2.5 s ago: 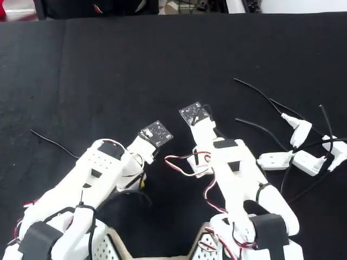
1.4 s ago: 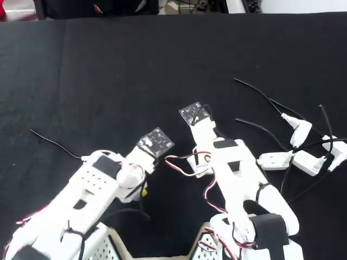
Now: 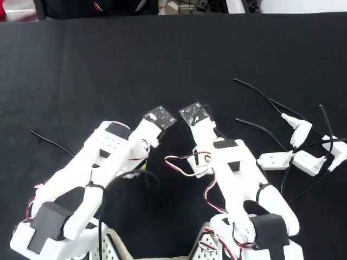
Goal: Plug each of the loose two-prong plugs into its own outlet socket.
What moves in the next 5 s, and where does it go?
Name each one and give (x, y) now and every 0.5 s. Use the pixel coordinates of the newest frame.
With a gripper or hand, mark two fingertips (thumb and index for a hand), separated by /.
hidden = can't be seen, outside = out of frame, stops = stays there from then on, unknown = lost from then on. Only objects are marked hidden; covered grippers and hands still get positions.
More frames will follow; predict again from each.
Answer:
white outlet socket with black cord: (131, 170) (130, 172) (130, 172) (127, 167) (123, 157) stops
left gripper: (142, 170)/(131, 160) (141, 172)/(130, 162) (143, 174)/(129, 162) (136, 167)/(123, 156) (124, 160)/(112, 149) (86, 167)/(71, 162) (62, 176)/(48, 174) (51, 183)/(38, 183) stops
right gripper: (198, 155)/(209, 150) (198, 155)/(209, 150) (198, 155)/(209, 150) (198, 155)/(209, 150) (198, 155)/(209, 150) (178, 158)/(187, 150) (141, 161)/(149, 151) (100, 163)/(107, 151) (88, 165)/(96, 153) (89, 163)/(96, 153) (101, 151)/(106, 144)

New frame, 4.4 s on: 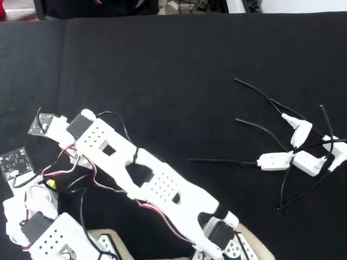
white two-prong plug with black cord: hidden hidden hidden (202, 152) (202, 162) (202, 175) (201, 181) (198, 186) (195, 190) (190, 184) (168, 143)
right gripper: (89, 164)/(96, 153) (91, 162)/(95, 154) (140, 107)/(147, 101) (183, 142)/(190, 137) (200, 166)/(207, 161) (200, 177)/(207, 172) (198, 183)/(205, 178) (195, 187)/(202, 182) (192, 191)/(199, 186) (187, 184)/(194, 180) (165, 148)/(172, 143)

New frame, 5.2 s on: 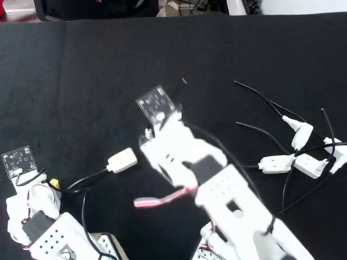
white two-prong plug with black cord: (150, 133) (131, 147) (129, 148) (128, 146) (129, 145) (127, 153) (130, 160) (173, 150) (266, 139) (279, 149) (287, 157)
white outlet socket with black cord: (122, 161) (122, 161) (122, 161) (122, 160) (122, 160) (122, 164) (125, 168) (166, 156) (254, 144) (269, 152) (278, 159)
white socket with inserted plug: (277, 165) (277, 165) (277, 165) (277, 165) (277, 165) (277, 165) (277, 165) (277, 165) (277, 165) (278, 171) (279, 176)
right gripper: (144, 139)/(152, 133) (125, 151)/(134, 145) (123, 152)/(132, 146) (122, 149)/(132, 143) (123, 148)/(132, 143) (122, 155)/(131, 149) (126, 162)/(134, 156) (170, 153)/(178, 148) (262, 142)/(271, 139) (273, 151)/(284, 150) (278, 157)/(292, 157)

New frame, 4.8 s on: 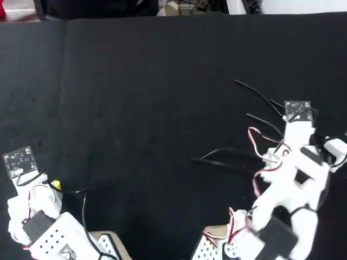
left gripper: (56, 184)/(41, 183) (58, 183)/(44, 181) (73, 178)/(60, 176) (88, 174)/(76, 172) (82, 177)/(71, 176) (75, 179)/(66, 179) (72, 181)/(64, 181) stops
right gripper: (280, 157)/(292, 156) (269, 168)/(285, 168) (239, 180)/(251, 177) (209, 174)/(219, 169) (210, 174)/(219, 170) (211, 174)/(219, 171) (211, 175)/(219, 172) stops

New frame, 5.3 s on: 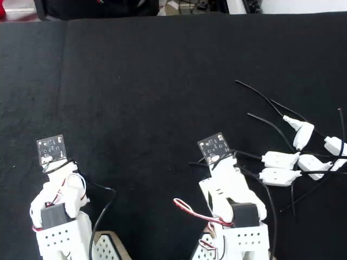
white two-prong plug with black cord: (290, 159) (290, 159) (290, 159) (290, 159) (290, 158) (293, 157) (306, 169) hidden hidden hidden hidden
white outlet socket with black cord: (279, 160) (279, 160) (279, 160) (279, 160) (279, 159) (282, 160) (304, 171) (340, 164) hidden hidden hidden
white socket with inserted plug: (279, 177) (279, 177) (279, 177) (279, 177) (279, 176) (284, 169) (300, 153) hidden hidden hidden hidden
white socket with inserted plug: (300, 132) (300, 132) (300, 132) (300, 132) (300, 132) (303, 131) (315, 129) hidden hidden hidden hidden
white socket with inserted plug: (338, 152) (338, 152) (338, 152) (338, 152) (338, 151) (336, 142) (335, 134) hidden hidden hidden hidden
human hand: outside outside outside outside outside (280, 144)/(341, 131) (309, 140)/(337, 124) outside outside outside outside

